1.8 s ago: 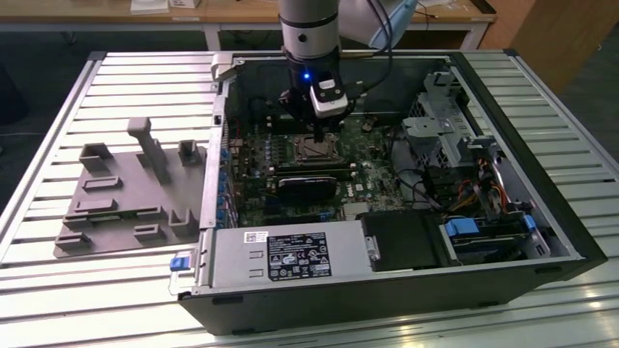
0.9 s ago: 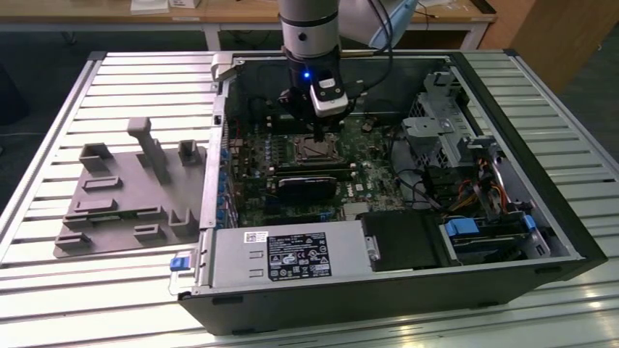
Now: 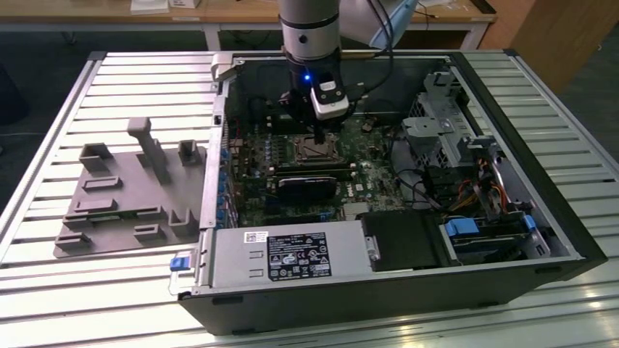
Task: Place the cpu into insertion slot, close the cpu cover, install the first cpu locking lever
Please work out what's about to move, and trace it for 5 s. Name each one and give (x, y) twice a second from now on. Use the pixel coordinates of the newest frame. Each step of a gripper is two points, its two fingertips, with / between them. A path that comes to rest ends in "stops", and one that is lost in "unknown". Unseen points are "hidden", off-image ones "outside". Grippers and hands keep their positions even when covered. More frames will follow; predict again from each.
gripper: (321, 145)/(321, 145) (321, 148)/(321, 148) (322, 151)/(322, 151) (322, 152)/(322, 152) (322, 154)/(322, 154) (321, 156)/(321, 156) (318, 157)/(318, 157) (317, 158)/(317, 158) (315, 160)/(315, 160) stops

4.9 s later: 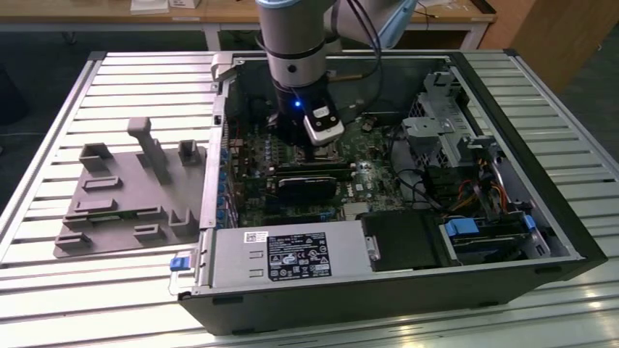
gripper: (311, 162)/(311, 162) (310, 162)/(310, 162) (309, 162)/(309, 162) (308, 163)/(308, 163) (306, 164)/(306, 164) (305, 165)/(305, 165) (305, 166)/(305, 166) (303, 166)/(303, 166) (300, 166)/(300, 166) stops

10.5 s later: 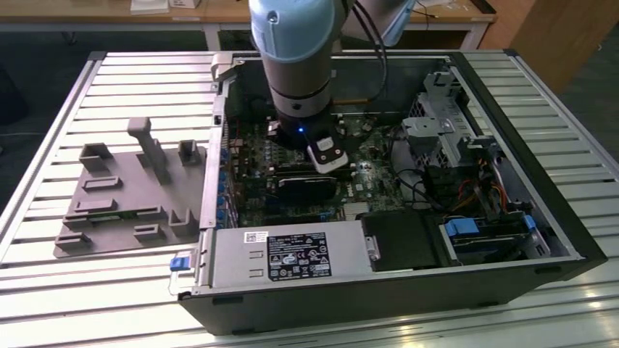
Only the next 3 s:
gripper: (310, 160)/(310, 160) (317, 160)/(317, 160) (320, 158)/(320, 158) (321, 158)/(321, 158) (321, 156)/(321, 156) (320, 151)/(320, 151) (319, 148)/(319, 148)

